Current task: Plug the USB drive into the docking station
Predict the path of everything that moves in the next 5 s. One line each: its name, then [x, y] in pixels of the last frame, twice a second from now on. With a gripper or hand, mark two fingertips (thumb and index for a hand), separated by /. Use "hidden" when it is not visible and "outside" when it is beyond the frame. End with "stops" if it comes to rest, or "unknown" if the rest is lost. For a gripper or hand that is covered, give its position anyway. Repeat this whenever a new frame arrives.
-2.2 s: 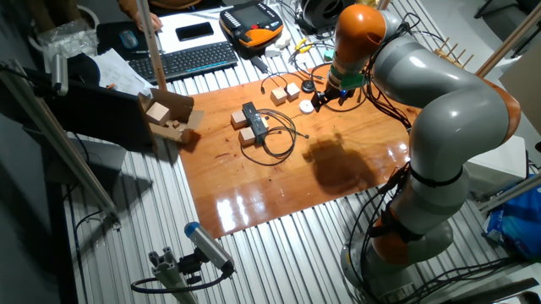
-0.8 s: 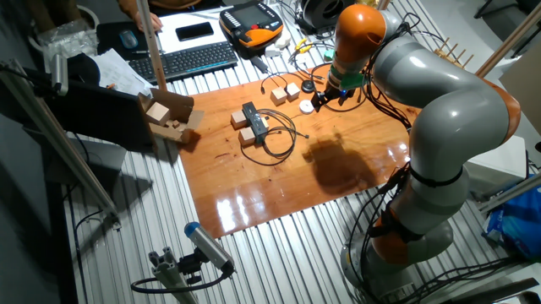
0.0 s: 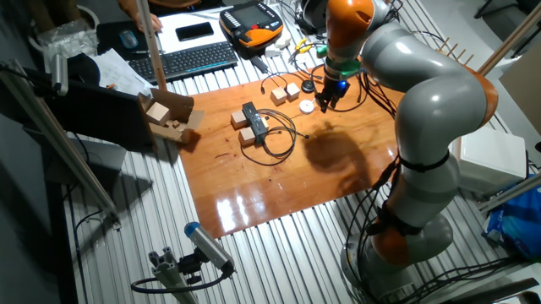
gripper: [322, 112]/[331, 107] [326, 110]/[328, 109] [327, 110]/[327, 110] [326, 110]/[326, 110] [326, 110]/[326, 110] [326, 110]/[326, 110] [323, 109]/[323, 109] [308, 106]/[308, 106] [304, 98]/[304, 98] [304, 98]/[304, 98] [301, 91]/[301, 91]

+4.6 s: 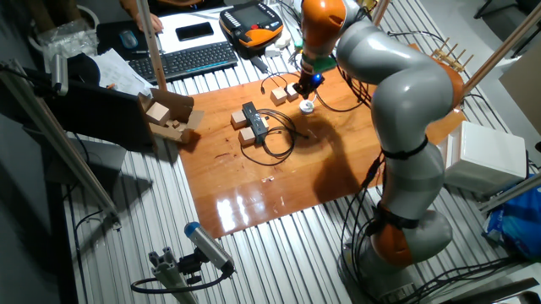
gripper: [304, 97]/[304, 97] [300, 91]/[300, 91] [293, 85]/[296, 84] [289, 85]/[295, 83] [285, 86]/[291, 84] [284, 87]/[289, 85] stops

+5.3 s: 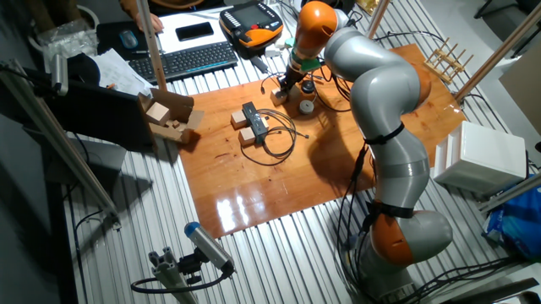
human hand: [162, 25]/[159, 32] [162, 25]/[159, 32] [186, 35]/[182, 41] [225, 51]/[221, 57] [265, 68]/[260, 73] [267, 68]/[263, 72] [270, 68]/[266, 72] [272, 67]/[267, 72] [272, 67]/[268, 71] [268, 68]/[264, 72] [234, 50]/[229, 55]

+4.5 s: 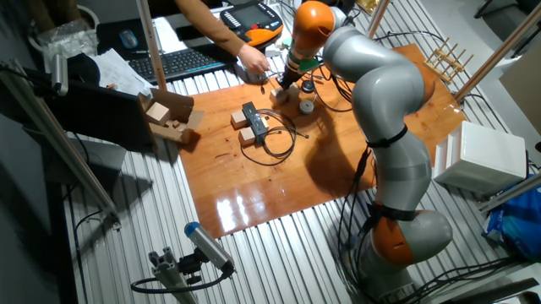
grey USB adapter with black cable: [270, 75] [270, 78] [269, 81] [269, 84] [269, 83] [269, 83] [269, 83] [269, 83] [269, 84] [266, 87] [259, 96]
human hand: [268, 68]/[264, 72] [234, 50]/[229, 55] [199, 33]/[195, 39] [165, 16]/[161, 22] stops
gripper: [283, 89]/[284, 88] [282, 90]/[283, 90] [278, 98]/[280, 98] [278, 98]/[280, 98] [280, 97]/[281, 97] [280, 98]/[281, 97] [280, 97]/[281, 97] [280, 97]/[281, 97] [280, 97]/[281, 97] [273, 96]/[275, 95] [263, 109]/[265, 108]

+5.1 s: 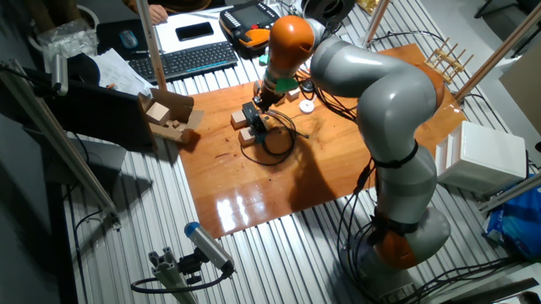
gripper: [262, 111]/[264, 110] [259, 116]/[261, 116] [258, 118]/[260, 117] [257, 122]/[259, 121] stops

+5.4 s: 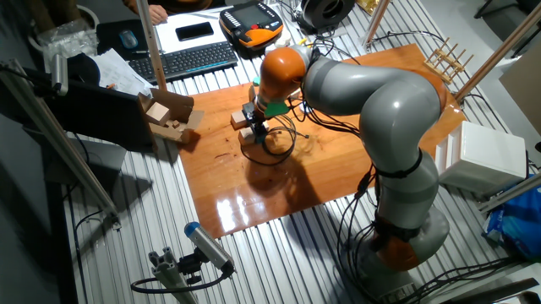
human hand: [167, 15]/[162, 21] [167, 15]/[162, 21] [167, 15]/[162, 21] [167, 15]/[162, 21] [201, 50]/[195, 57] [235, 84]/[228, 93] [248, 100]/[240, 109] [247, 101]/[238, 110] stops

